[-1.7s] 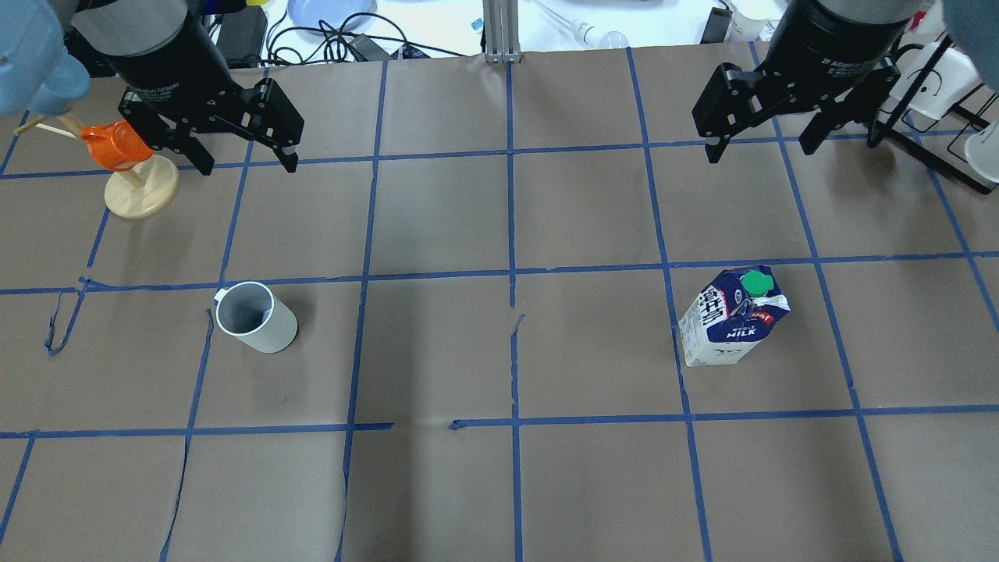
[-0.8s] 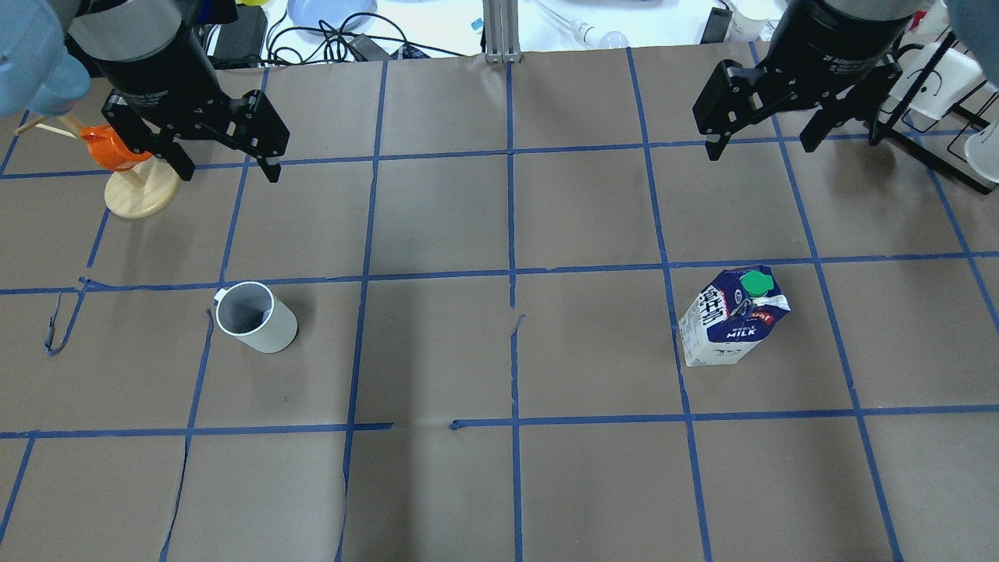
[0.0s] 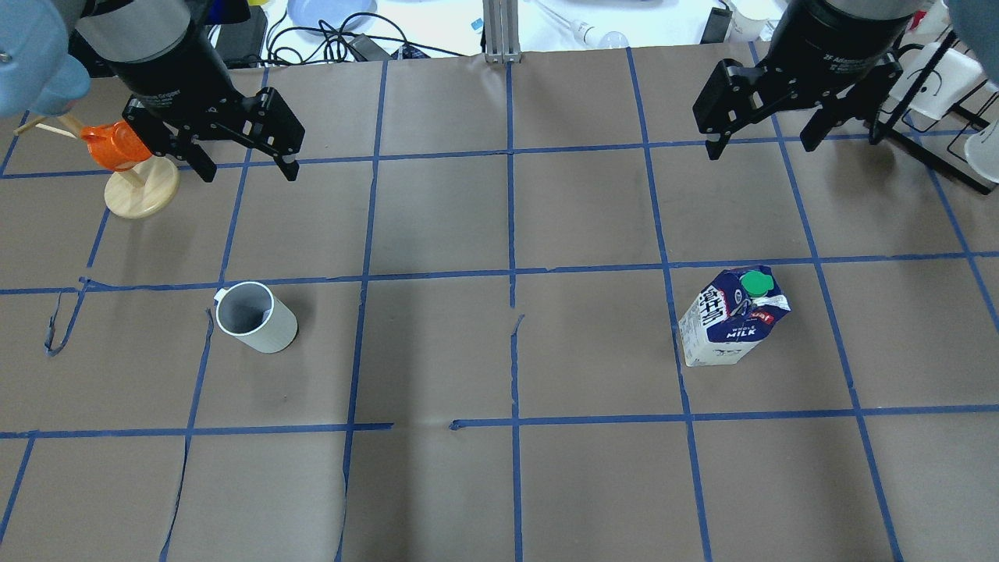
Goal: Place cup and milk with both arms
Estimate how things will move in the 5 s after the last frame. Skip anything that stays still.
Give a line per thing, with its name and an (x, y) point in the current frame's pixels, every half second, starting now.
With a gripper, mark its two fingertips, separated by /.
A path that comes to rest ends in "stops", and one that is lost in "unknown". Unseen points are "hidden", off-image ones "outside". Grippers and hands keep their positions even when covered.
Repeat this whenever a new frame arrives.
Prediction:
robot's left gripper: (216, 176)/(291, 174) (217, 179)/(292, 177) (220, 192)/(294, 189) (183, 210)/(255, 201) (140, 249)/(206, 229) (134, 264)/(198, 242) (128, 277)/(189, 254) (128, 283)/(189, 259) (142, 296)/(200, 272) (170, 321)/(225, 297) (181, 320)/(235, 295)

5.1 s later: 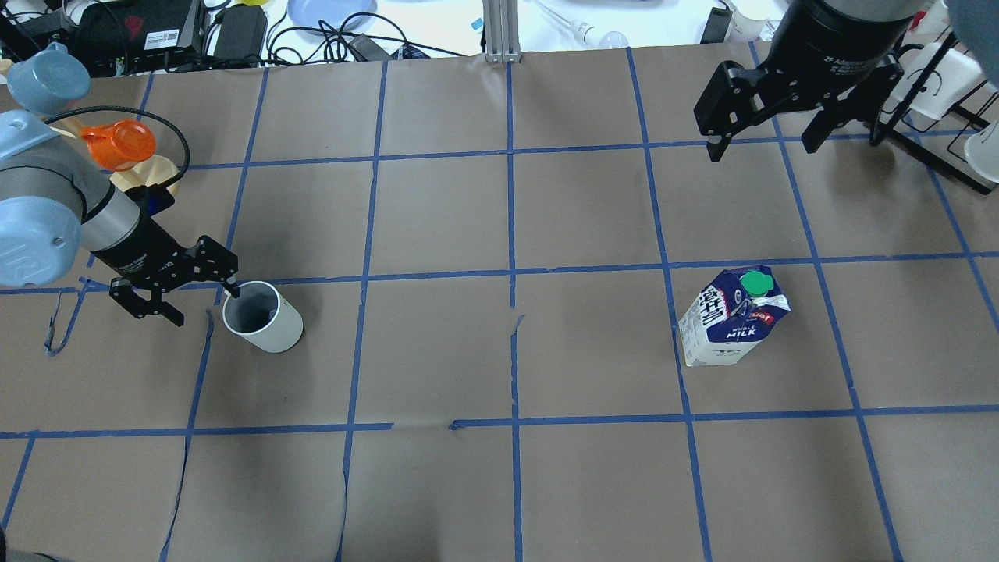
white mug: (262, 317) (262, 315) (259, 305) (261, 278) (289, 206) (380, 182) (437, 192) (476, 211) (506, 226) stops
blue and white milk carton: (730, 317) (730, 317) (730, 317) (730, 317) (730, 317) (730, 317) (730, 317) (730, 317) (724, 307) (695, 265) (667, 223)
robot's left gripper: (184, 320)/(237, 294) (194, 321)/(243, 296) (221, 316)/(230, 311) (222, 293)/(225, 291) (251, 214)/(253, 212) (352, 185)/(354, 184) (429, 193)/(431, 192) (467, 212)/(469, 210) (484, 229)/(487, 228) (470, 227)/(500, 207) (376, 173)/(434, 149)
robot's right gripper: (717, 150)/(806, 143) (717, 151)/(806, 143) (718, 151)/(807, 144) (717, 151)/(806, 144) (717, 151)/(806, 143) (717, 152)/(806, 144) (726, 174)/(812, 164) (732, 256)/(806, 247) (722, 289)/(784, 282) (735, 289)/(762, 285) (722, 209)/(748, 205)

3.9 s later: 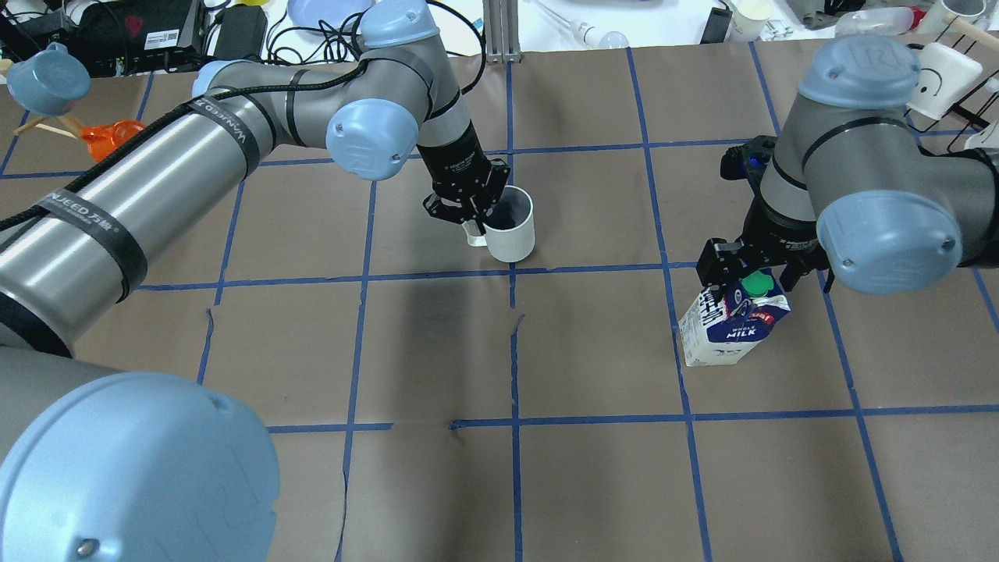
blue and white milk carton: (730, 317) (702, 275) (674, 233) (646, 191) (620, 200) (595, 212) (574, 222) stops
robot's left gripper: (481, 228)/(483, 227) (476, 232)/(500, 217) (407, 189)/(463, 162) (272, 137)/(341, 119) (207, 143)/(279, 121) (205, 172)/(278, 151) (208, 176)/(280, 155) (206, 172)/(279, 152) (201, 169)/(276, 160) (188, 176)/(267, 169) (186, 180)/(265, 172)
robot's right gripper: (721, 284)/(788, 276) (734, 292)/(764, 288) (731, 239)/(757, 235) (650, 157)/(673, 154) (584, 184)/(606, 182) (569, 186)/(590, 185) (564, 195)/(600, 193) (567, 133)/(638, 129) (665, 146)/(750, 139) (693, 186)/(780, 177) (709, 159)/(799, 148)

